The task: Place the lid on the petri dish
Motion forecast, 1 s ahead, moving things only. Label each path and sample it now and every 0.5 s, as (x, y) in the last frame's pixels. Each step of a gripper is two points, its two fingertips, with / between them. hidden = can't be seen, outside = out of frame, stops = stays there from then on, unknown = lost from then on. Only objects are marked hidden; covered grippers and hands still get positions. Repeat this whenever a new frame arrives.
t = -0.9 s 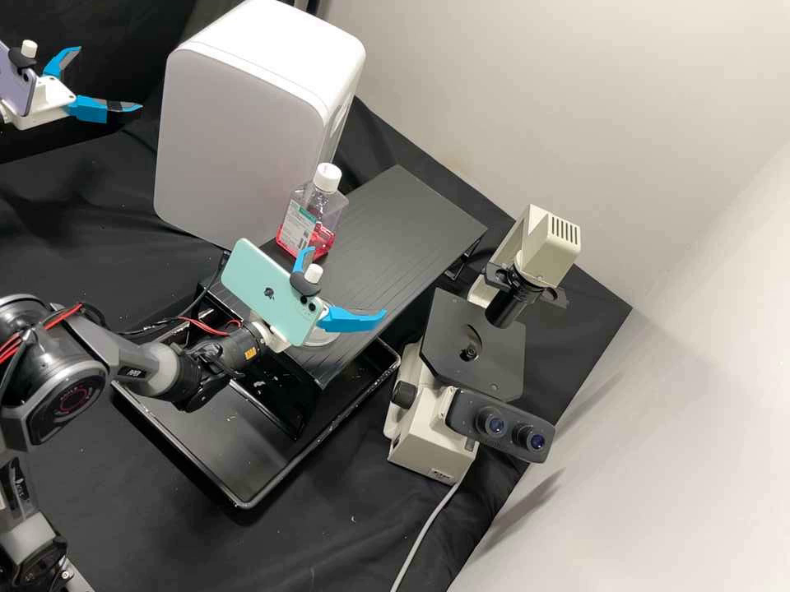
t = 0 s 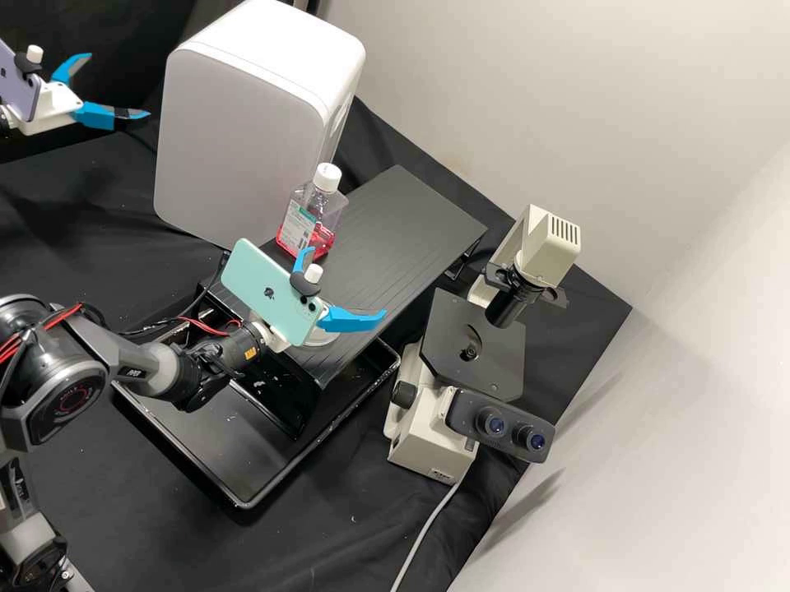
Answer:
robot's left gripper: (139, 115)/(83, 61) (162, 168)/(135, 94) (150, 278)/(160, 198)

